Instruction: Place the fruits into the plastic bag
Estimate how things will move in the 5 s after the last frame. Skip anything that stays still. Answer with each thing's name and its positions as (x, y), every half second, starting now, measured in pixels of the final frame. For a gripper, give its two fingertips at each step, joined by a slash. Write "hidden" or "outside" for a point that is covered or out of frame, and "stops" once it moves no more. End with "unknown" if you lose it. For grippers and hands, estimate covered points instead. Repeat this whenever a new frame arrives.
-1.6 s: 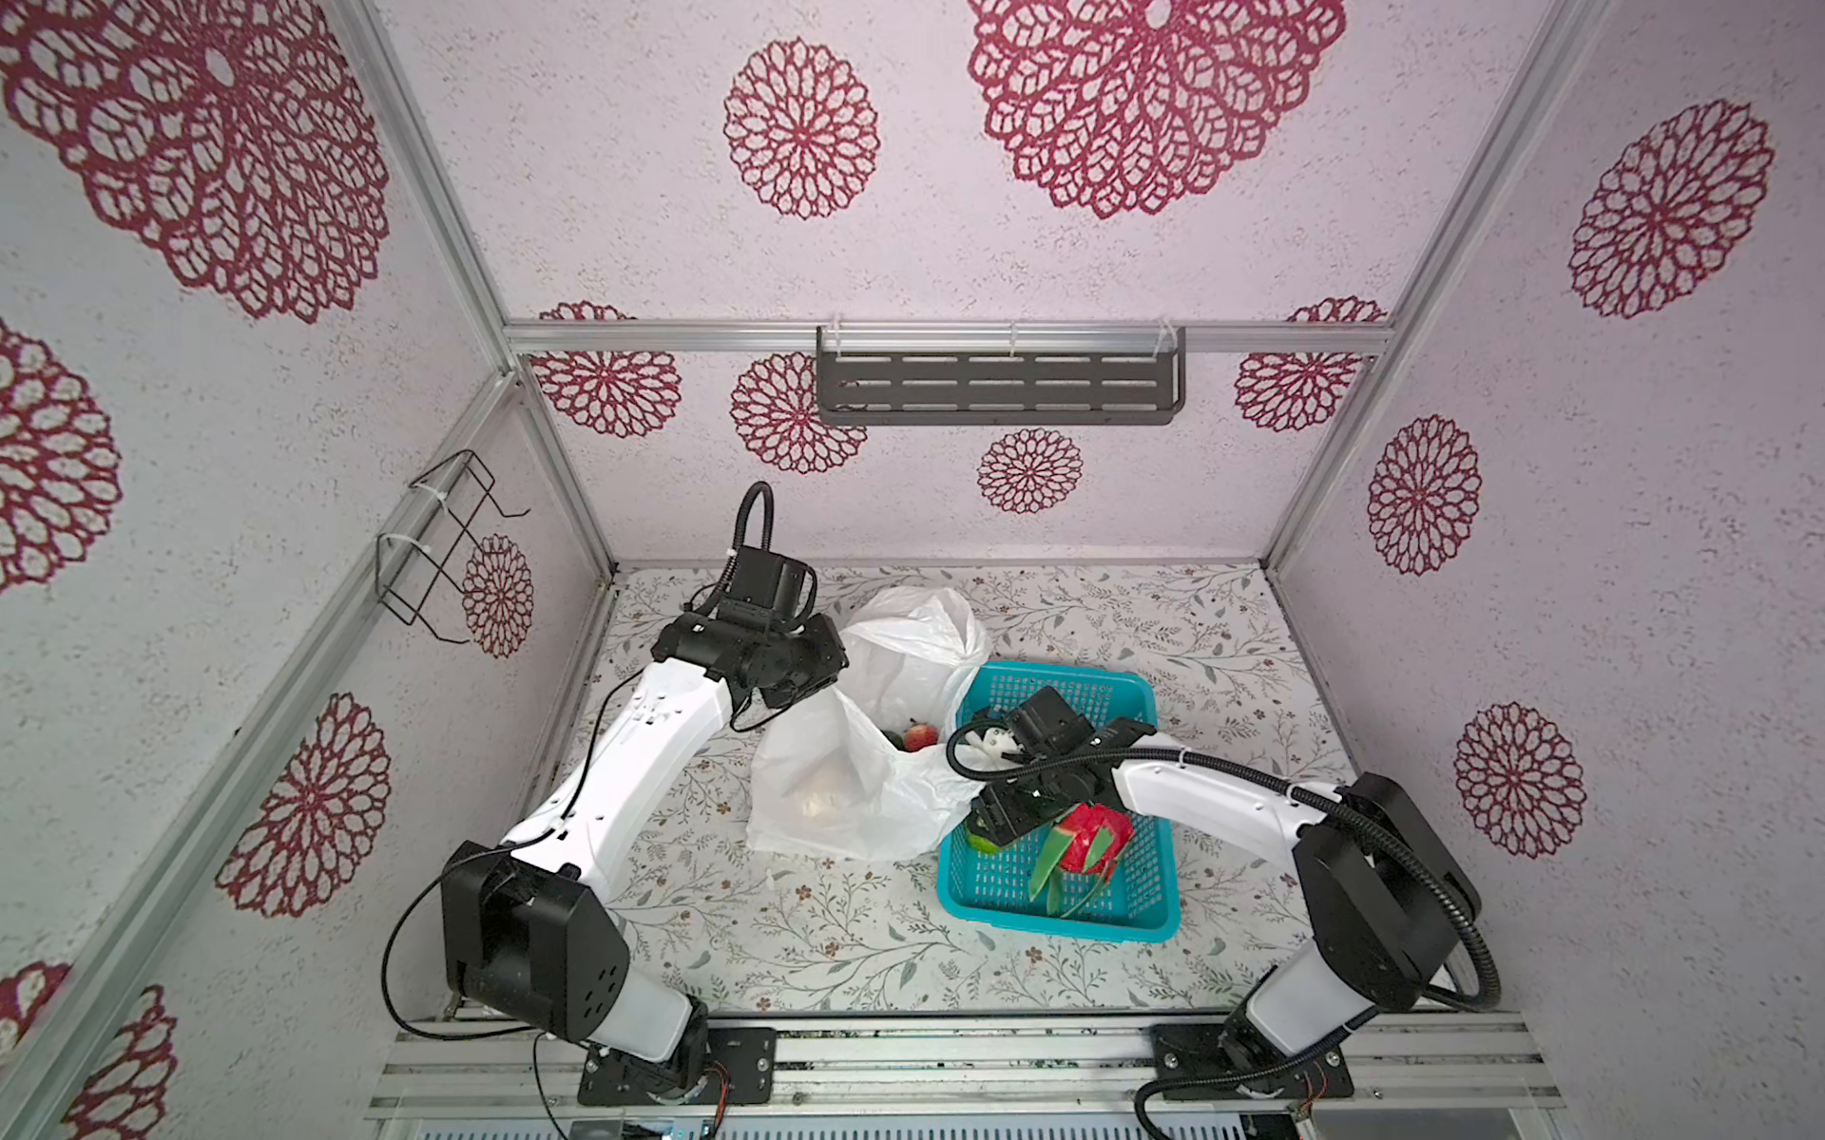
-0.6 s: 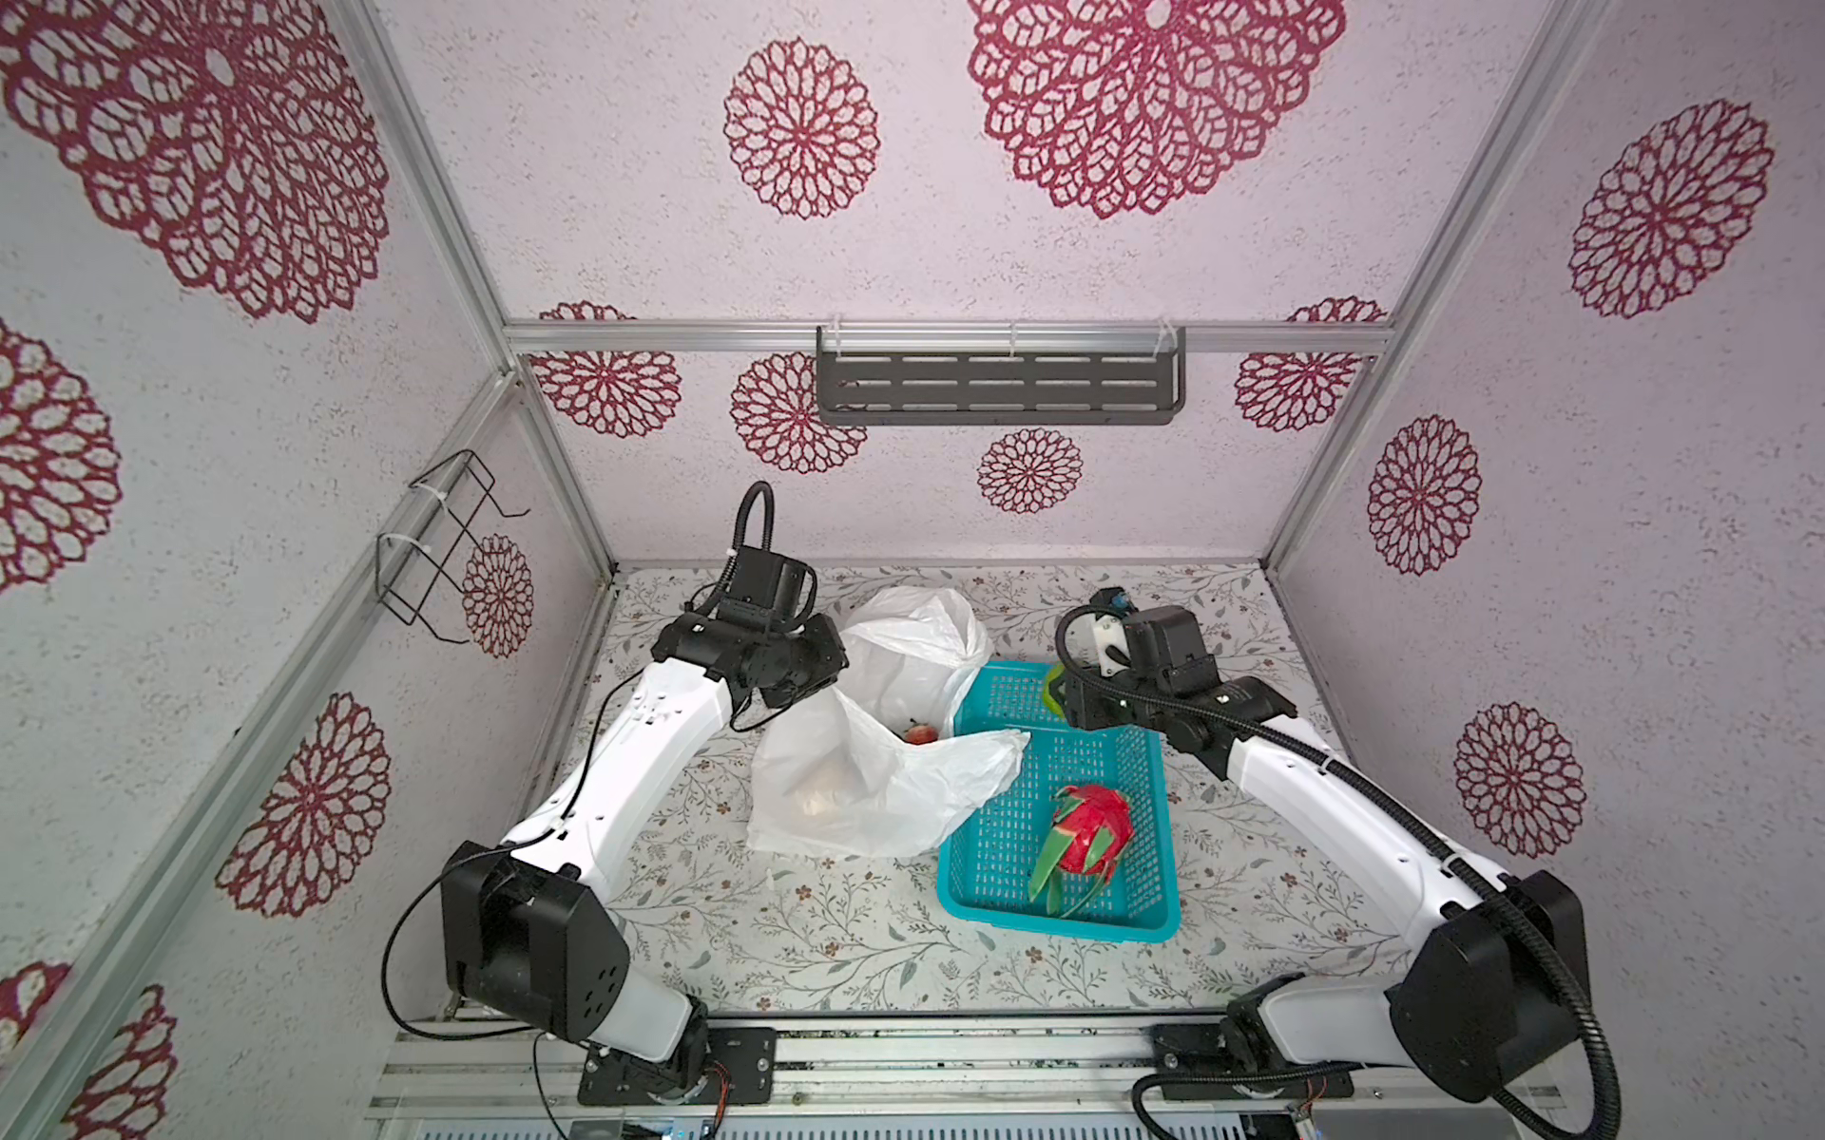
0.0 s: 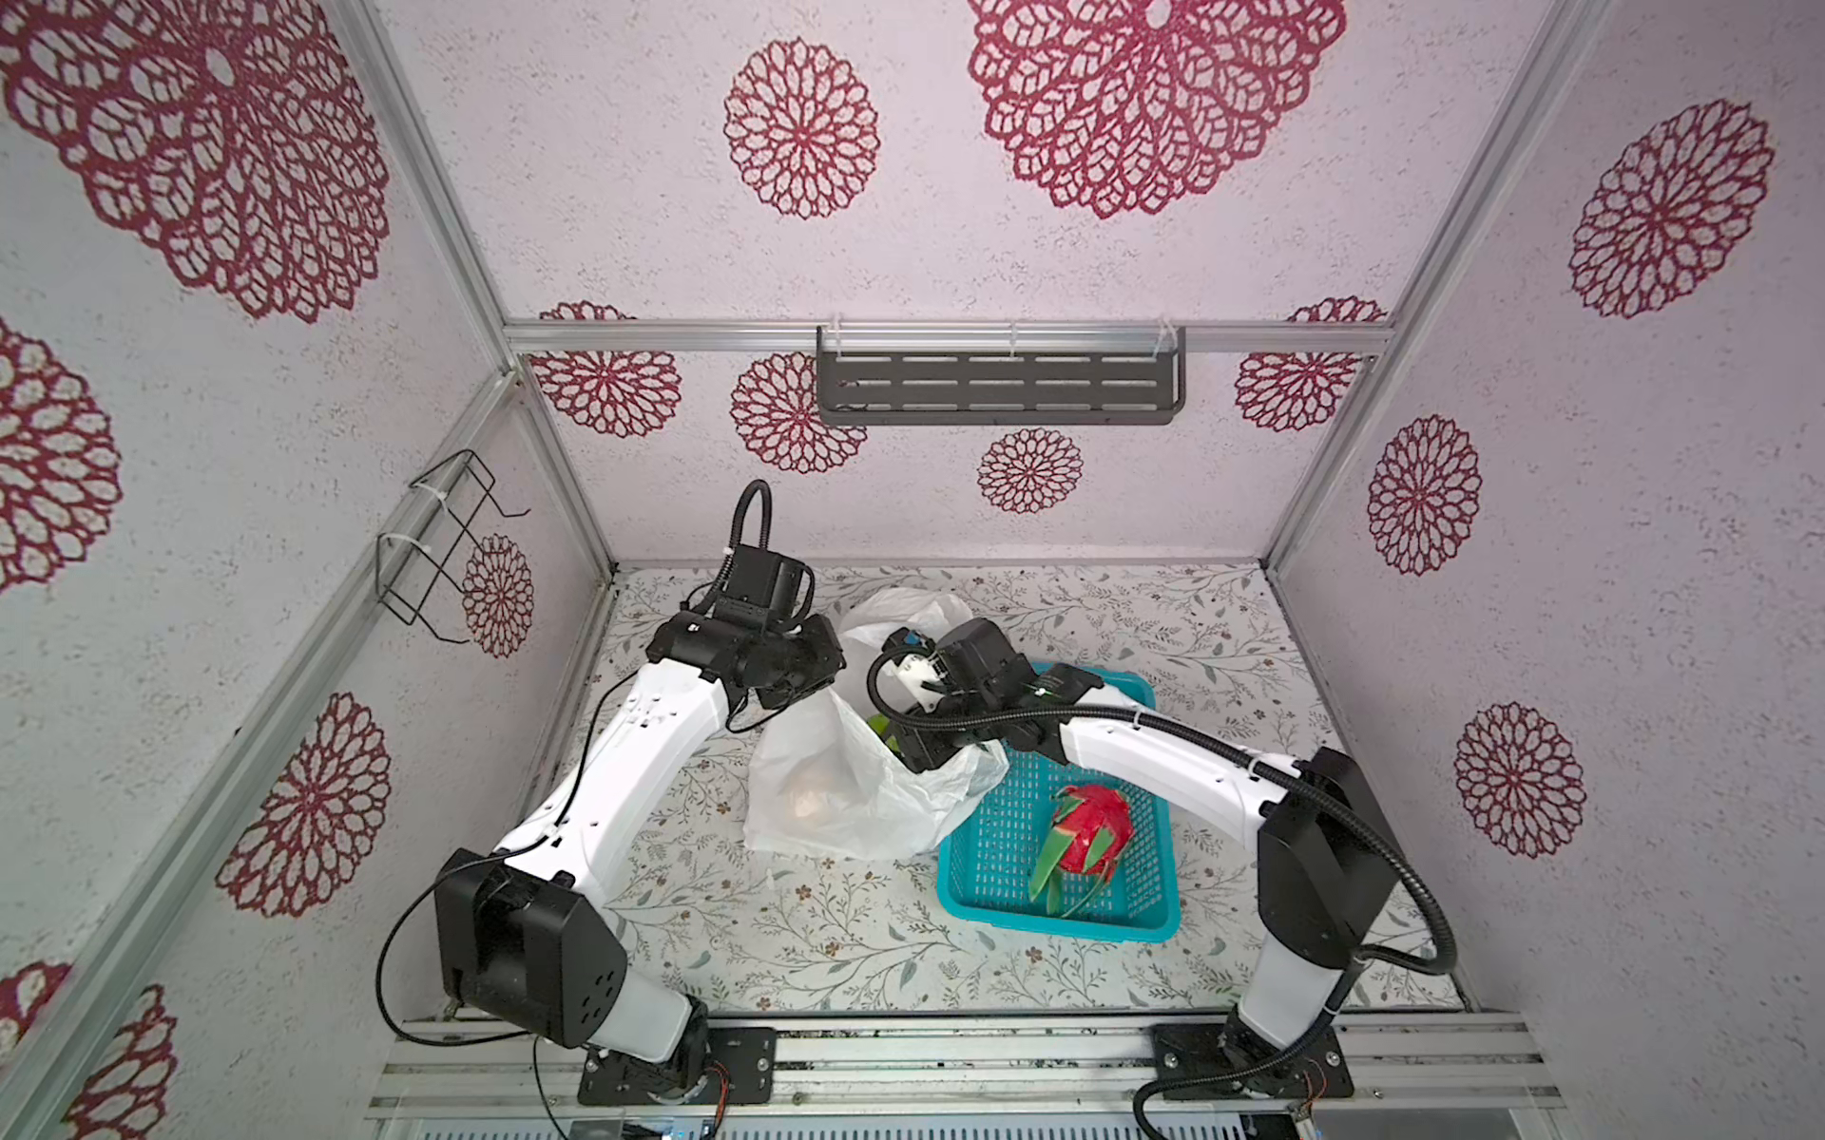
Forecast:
red dragon fruit with green leaves: (1084, 844) (1084, 844) (1084, 844) (1084, 844) (1084, 842) (1078, 836) (1035, 840) (1006, 840) (1030, 821) (1049, 805) (1046, 801)
robot's right gripper: (876, 749)/(904, 728) (839, 759)/(874, 730) (887, 705)/(935, 673) (1036, 705)/(1101, 705) (1046, 804)/(1117, 806) (1027, 804)/(1089, 806) (996, 775)/(1064, 766) (1004, 814)/(1069, 799) (989, 823)/(1051, 810) (1026, 808)/(1095, 795) (1012, 783)/(1078, 767)

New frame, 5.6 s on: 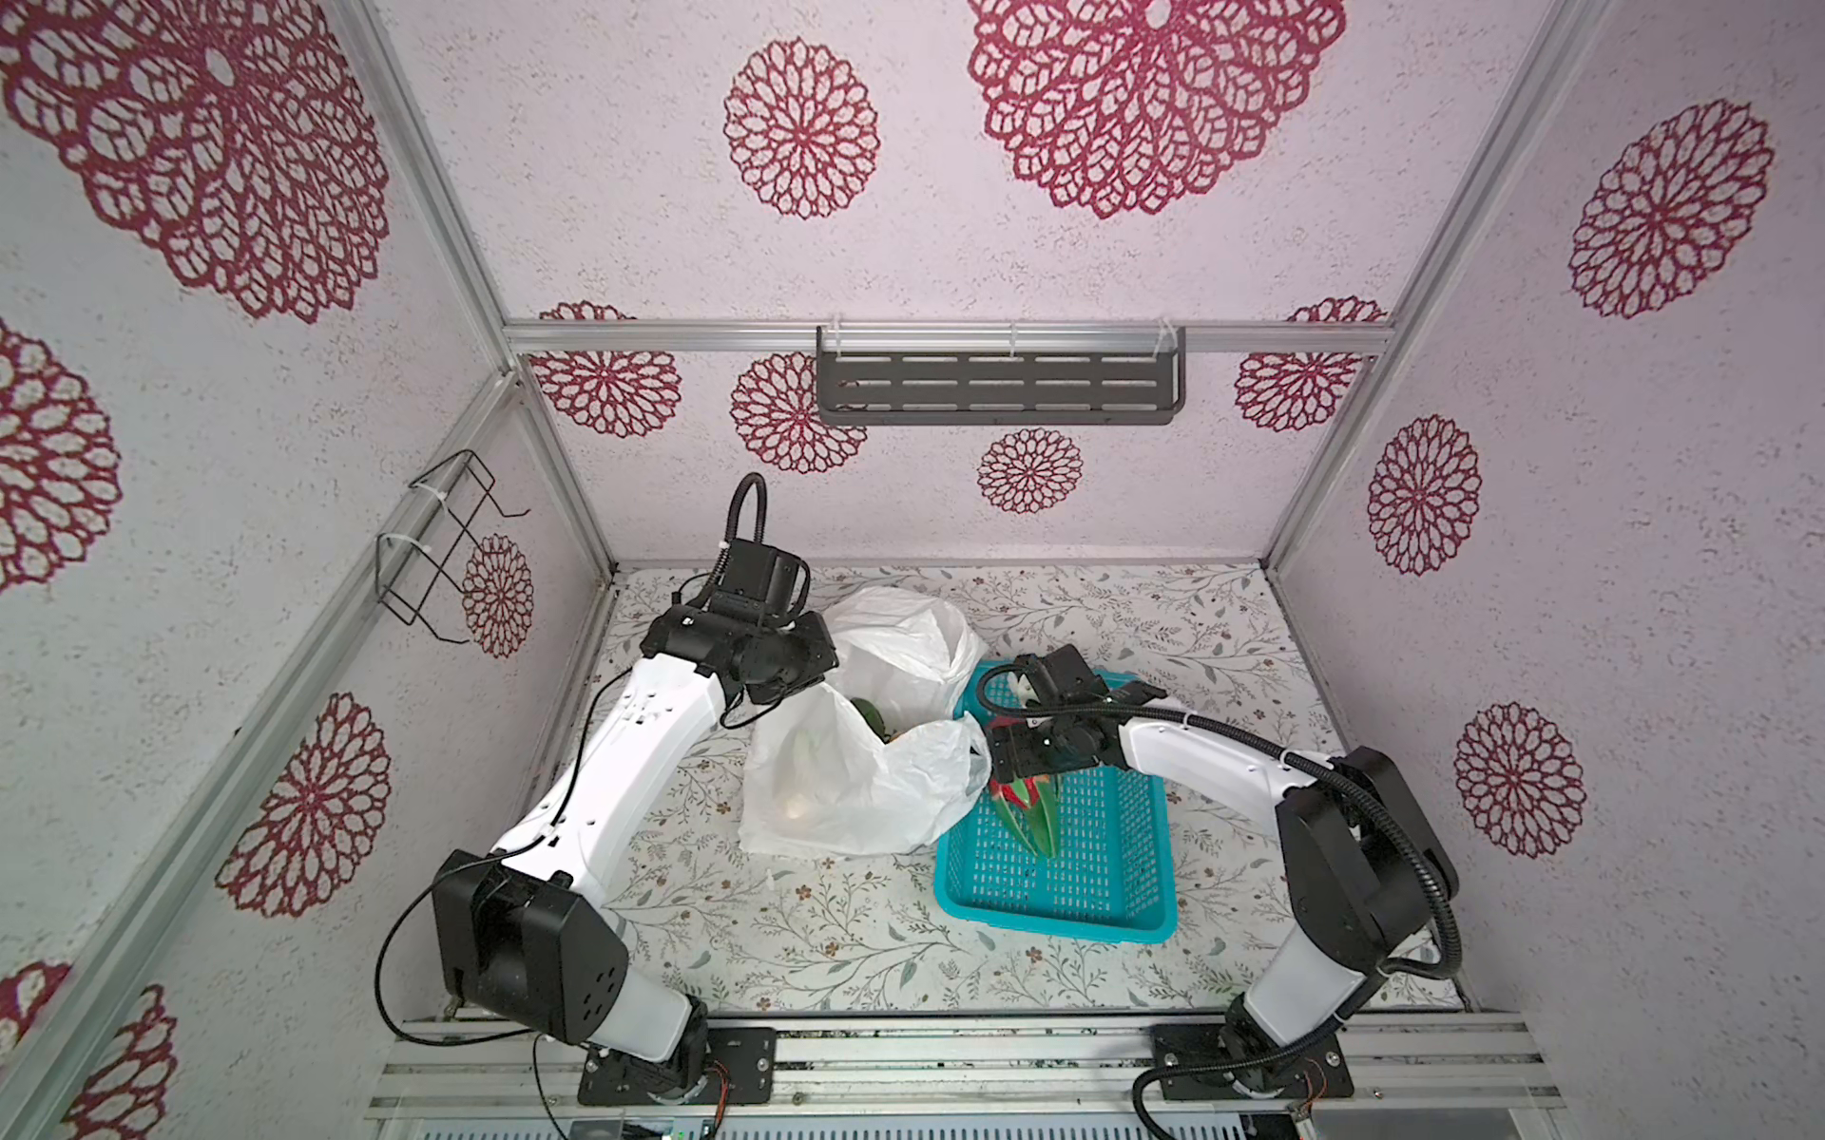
red dragon fruit with green leaves: (1021, 787) (1061, 761) (1038, 758) (1021, 764) (1021, 767) (1016, 758) (1040, 742) (1012, 713) (956, 739) (912, 683) (881, 678)
robot's right gripper: (989, 764)/(1047, 755) (1043, 740)/(1101, 742) (1042, 679)/(1057, 677) (1008, 706)/(1069, 701) (995, 728)/(1056, 729) (978, 735)/(1032, 735) (1008, 733)/(1061, 738) (1006, 671)/(1055, 670) (934, 744)/(975, 727) (886, 671)/(930, 651) (855, 650)/(898, 632)

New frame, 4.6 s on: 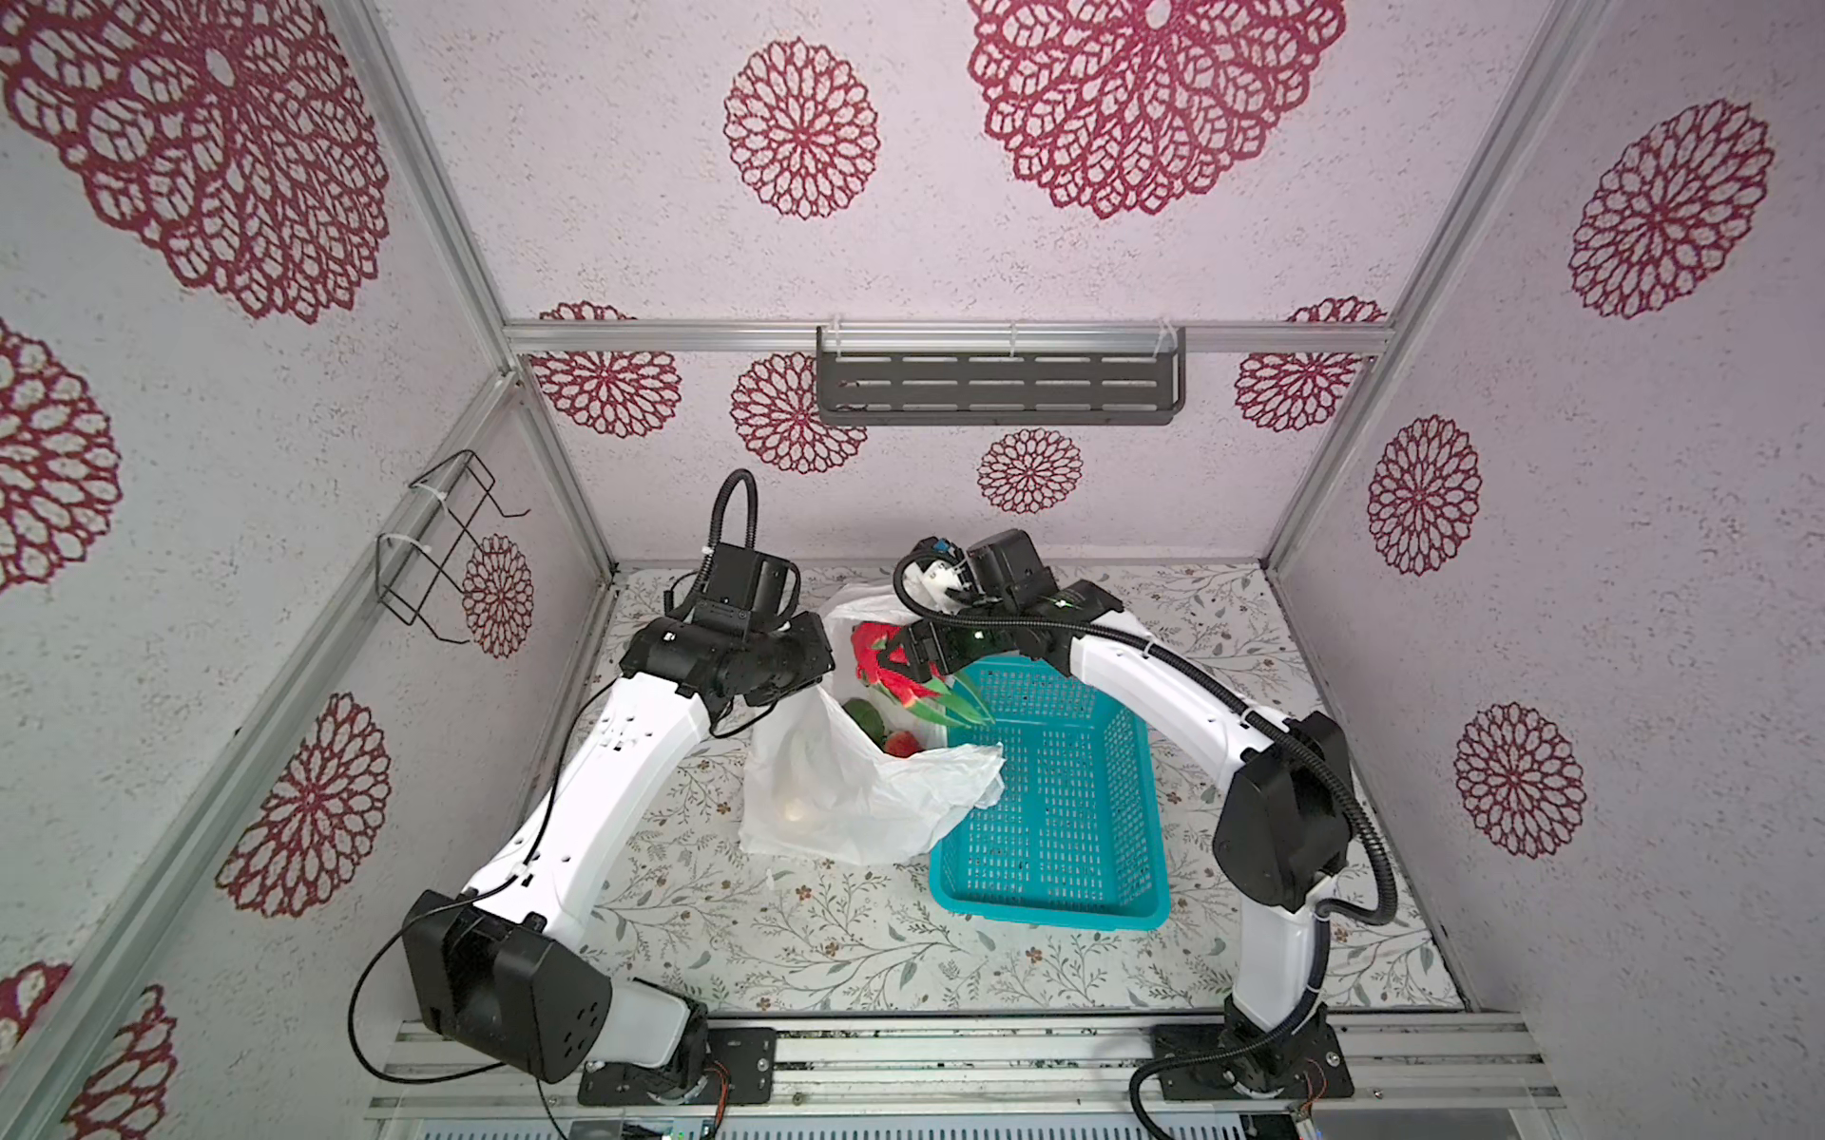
white plastic bag: (858, 732) (858, 735) (856, 735) (853, 736) (853, 738) (853, 738) (853, 738) (833, 678) (833, 661) (877, 683) (894, 687)
small green fruit: (864, 718) hidden hidden hidden (861, 712) (861, 712) (858, 712) hidden hidden hidden (867, 658)
red dragon fruit with green leaves: (904, 667) (875, 681) (861, 712) hidden (893, 750) (893, 750) hidden (810, 684) hidden (893, 678) (890, 676)
robot's left gripper: (824, 661)/(826, 661) (818, 660)/(819, 659) (804, 657)/(805, 656) (784, 664)/(786, 663) (777, 667)/(778, 666) (777, 667)/(778, 666) (777, 667)/(778, 667) (771, 665)/(772, 665) (793, 599)/(794, 599) (849, 613)/(850, 612) (807, 606)/(854, 578)
robot's right gripper: (883, 656)/(926, 636) (841, 666)/(884, 648) (828, 722)/(870, 705) (855, 684)/(902, 652) (959, 730)/(1008, 704) (974, 758)/(1019, 739) (941, 711)/(943, 711) (871, 561)/(871, 560) (905, 565)/(907, 564) (957, 595)/(959, 594) (963, 619)/(976, 617)

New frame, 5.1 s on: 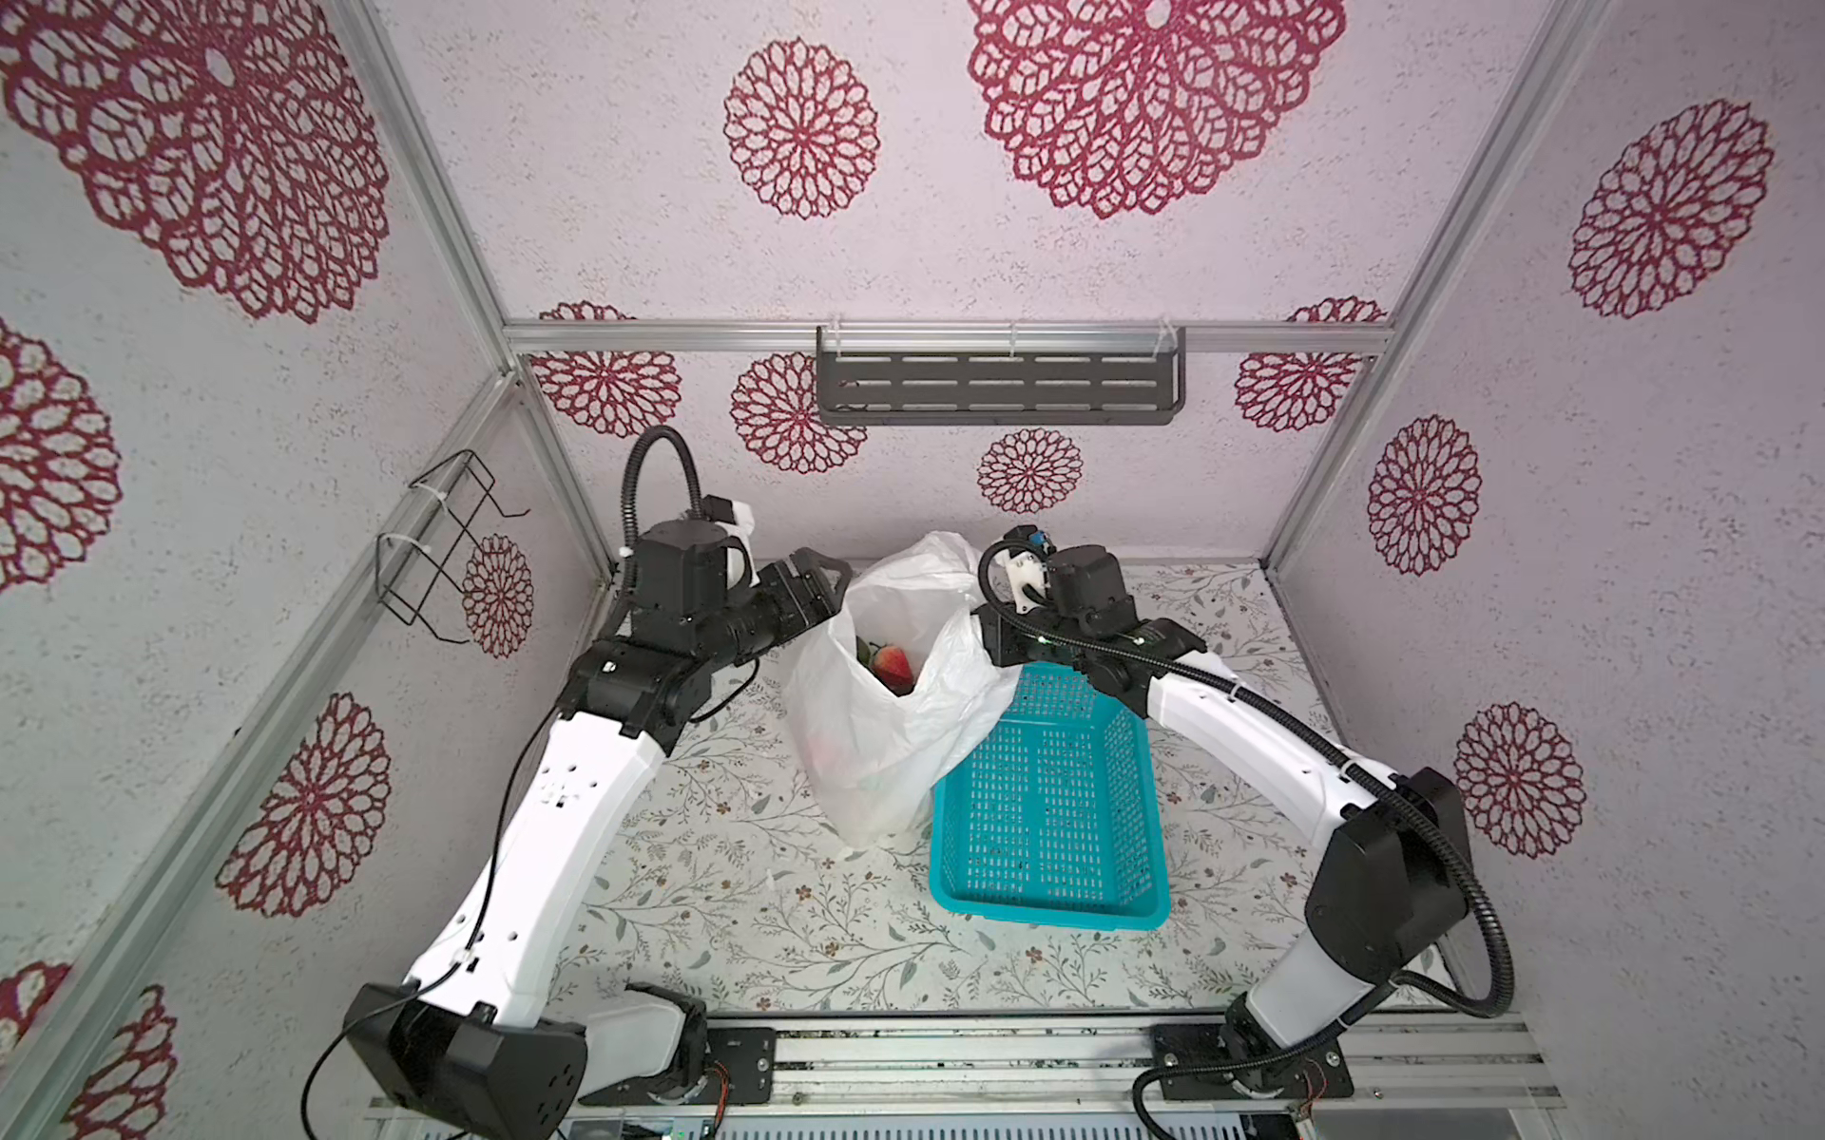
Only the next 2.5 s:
robot's left gripper: (795, 599)/(845, 569) (659, 661)/(710, 610) (585, 750)/(647, 690) (546, 798)/(607, 743) (575, 759)/(639, 716) (609, 727)/(678, 699)
robot's right gripper: (959, 624)/(986, 620) (992, 658)/(1042, 646) (1172, 677)/(1253, 697) (1211, 744)/(1288, 768) (1193, 726)/(1267, 742) (1185, 724)/(1259, 738)

